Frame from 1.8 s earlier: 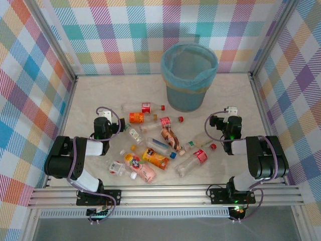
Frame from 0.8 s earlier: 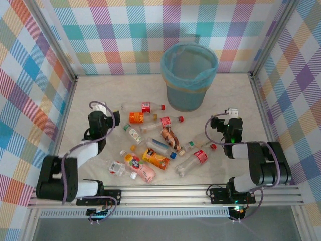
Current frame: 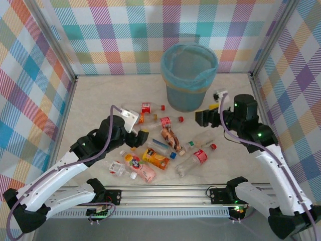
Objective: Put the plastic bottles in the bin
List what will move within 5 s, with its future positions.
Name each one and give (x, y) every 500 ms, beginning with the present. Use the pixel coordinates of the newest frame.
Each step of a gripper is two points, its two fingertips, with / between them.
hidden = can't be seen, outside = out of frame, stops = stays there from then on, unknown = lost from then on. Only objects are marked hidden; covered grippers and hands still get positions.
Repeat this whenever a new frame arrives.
large clear cola bottle with red label and red cap: (195, 160) (195, 160) (195, 160) (196, 161) (196, 161) (196, 161) (196, 161) (196, 161) (197, 159) (189, 133) (181, 112)
robot's left gripper: (132, 121)/(146, 130) (161, 148)/(172, 161) (181, 152)/(191, 168) (182, 157)/(191, 172) (183, 160)/(189, 171) (182, 144)/(191, 157) (186, 155)/(194, 169) (185, 160)/(192, 172) (186, 162)/(191, 171) (181, 135)/(187, 145) (172, 123)/(180, 131)
robot's right gripper: (196, 111)/(210, 106) (202, 113)/(221, 109) (213, 126)/(232, 127) (215, 128)/(234, 129) (214, 128)/(234, 128) (214, 110)/(234, 110) (217, 110)/(238, 109) (216, 112)/(237, 110) (216, 112)/(237, 110) (213, 99)/(232, 97) (189, 90)/(199, 89)

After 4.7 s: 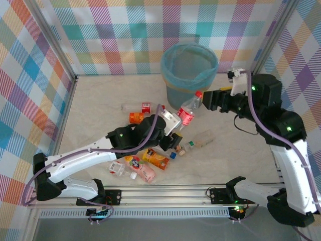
large clear cola bottle with red label and red cap: (183, 117) (180, 109) (177, 101) (181, 60) (179, 60) (181, 71) (183, 82) (184, 82) hidden (184, 83) (184, 83)
robot's left gripper: (174, 126)/(181, 135) (171, 123)/(179, 131) (162, 114)/(178, 129) (131, 90)/(154, 96) (139, 90)/(159, 94) (141, 94)/(159, 97) (140, 98)/(159, 101) (132, 106)/(150, 109) (122, 127)/(140, 129) (106, 156)/(123, 147) (107, 167)/(119, 153)
robot's right gripper: (204, 91)/(220, 89) (187, 90)/(194, 89) (187, 80)/(191, 80) (194, 30)/(200, 29) (181, 40)/(187, 39) (182, 54)/(187, 52) (181, 54)/(189, 51) (173, 44)/(183, 40) (161, 95)/(169, 90) (164, 110)/(172, 106) (160, 112)/(168, 109)

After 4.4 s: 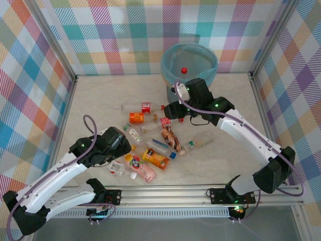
clear bottle with white label and white cap: (115, 167) (115, 167) (115, 168) (114, 168) (112, 168) (103, 155) (109, 121) (139, 103) (152, 105) (157, 107) (158, 106)
robot's left gripper: (108, 153)/(126, 146) (105, 166)/(118, 152) (111, 171)/(122, 157) (112, 174)/(121, 162) (112, 175)/(120, 163) (104, 165)/(110, 155) (102, 118)/(113, 114) (137, 107)/(147, 112) (145, 111)/(155, 117) (151, 112)/(160, 119) (149, 109)/(162, 119)
robot's right gripper: (165, 110)/(173, 106) (161, 111)/(168, 108) (159, 113)/(166, 111) (159, 114)/(166, 112) (158, 114)/(166, 112) (158, 113)/(166, 110) (156, 92)/(164, 88) (156, 90)/(164, 84) (153, 91)/(163, 85) stops

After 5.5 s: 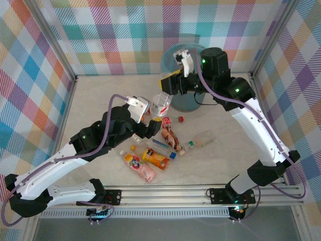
clear bottle with white label and white cap: (164, 98) (185, 51) (190, 64) (194, 71) hidden hidden hidden hidden hidden hidden hidden
robot's left gripper: (142, 105)/(159, 118) (142, 102)/(160, 113) (137, 102)/(156, 110) (132, 104)/(152, 110) (125, 113)/(146, 115) (123, 140)/(142, 138) (127, 160)/(144, 155) (130, 167)/(144, 158) (132, 168)/(146, 159) (135, 171)/(148, 163) (136, 172)/(146, 166)
robot's right gripper: (160, 81)/(168, 77) (182, 38)/(194, 33) (187, 50)/(199, 46) (190, 54)/(205, 51) (189, 49)/(205, 47) (174, 60)/(189, 55) (163, 90)/(175, 86) (159, 103)/(170, 99) stops

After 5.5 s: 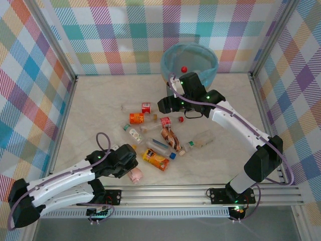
pink bottle with white cap: (128, 165) (138, 142) (148, 119) (154, 112) (157, 112) (161, 83) (181, 60) (186, 69) (186, 84) (182, 84) (180, 84)
robot's left gripper: (126, 168)/(135, 163) (110, 121)/(122, 121) (140, 108)/(150, 115) (152, 113)/(160, 122) (153, 113)/(162, 123) (141, 100)/(159, 114) (133, 93)/(154, 104) (128, 99)/(149, 107) (126, 99)/(147, 107) (130, 116)/(150, 117) (139, 153)/(155, 147)
robot's right gripper: (160, 105)/(171, 101) (154, 88)/(164, 83) (160, 88)/(168, 77) (157, 93)/(161, 85) (156, 93)/(158, 89) (162, 67)/(166, 63) (184, 33)/(190, 31) (182, 53)/(188, 51) (177, 54)/(189, 52) (179, 53)/(191, 51) (176, 91)/(187, 88)

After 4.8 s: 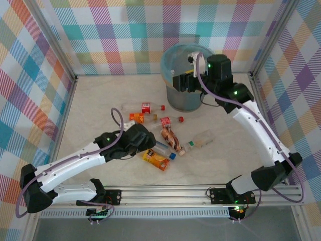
orange-labelled bottle with yellow cap: (151, 157) (151, 157) (151, 157) (150, 158) (150, 159) (134, 135) (129, 119) (139, 116) (149, 113) (155, 112) (155, 112)
robot's left gripper: (135, 144)/(152, 139) (148, 160)/(163, 153) (152, 165)/(166, 156) (151, 167)/(163, 159) (151, 167)/(161, 161) (137, 152)/(147, 147) (129, 116)/(142, 119) (147, 111)/(158, 119) (150, 113)/(160, 121) stops
robot's right gripper: (175, 77)/(186, 73) (176, 99)/(187, 96) (175, 101)/(186, 98) (175, 101)/(186, 98) (175, 101)/(186, 98) (174, 98)/(184, 95) (168, 84)/(175, 79) (157, 88)/(161, 80) (155, 90)/(160, 84) stops

